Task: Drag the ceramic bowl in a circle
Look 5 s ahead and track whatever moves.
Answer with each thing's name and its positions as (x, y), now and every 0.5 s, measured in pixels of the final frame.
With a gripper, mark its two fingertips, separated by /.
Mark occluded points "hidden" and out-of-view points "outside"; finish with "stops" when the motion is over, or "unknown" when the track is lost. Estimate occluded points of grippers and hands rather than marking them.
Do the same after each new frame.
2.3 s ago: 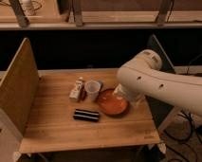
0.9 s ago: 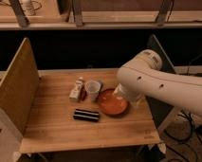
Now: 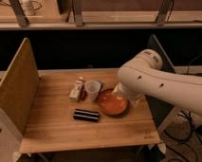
orange ceramic bowl: (113, 102) (113, 102) (113, 102) (113, 102) (113, 102) (113, 102) (113, 102) (113, 102) (112, 102) (114, 100) (117, 97)
robot's right gripper: (115, 95)/(136, 104) (114, 92)/(133, 97) (114, 91)/(133, 96) (125, 98)/(143, 105) (127, 100)/(144, 108) (124, 98)/(141, 105) (120, 101)/(136, 106) (117, 104)/(131, 108) (122, 108)/(125, 109) (126, 105)/(128, 105) (129, 99)/(131, 99)

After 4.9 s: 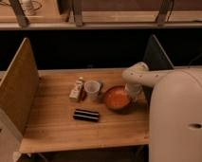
orange ceramic bowl: (118, 98) (110, 95) (102, 100) (104, 98) (106, 96) (108, 94) (107, 100) (116, 104) (118, 101) (104, 98) (103, 102)
translucent plastic cup: (92, 90) (91, 90) (84, 90) stops
dark red pepper: (83, 94) (83, 94) (79, 94) stops
robot's right gripper: (130, 100)/(131, 100) (123, 97)/(124, 98) (115, 102)/(117, 102) (125, 107)/(127, 107) (133, 103)/(134, 103) (120, 96)/(121, 97) (119, 101)/(120, 101) (131, 107)/(132, 107) (133, 99)/(134, 100) (117, 99)/(118, 99) (112, 103)/(123, 106)

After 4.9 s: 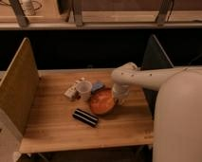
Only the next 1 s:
orange ceramic bowl: (103, 101) (103, 105) (103, 106)
robot's right gripper: (113, 102)/(121, 104) (106, 105)/(125, 111) (107, 101)/(127, 108)

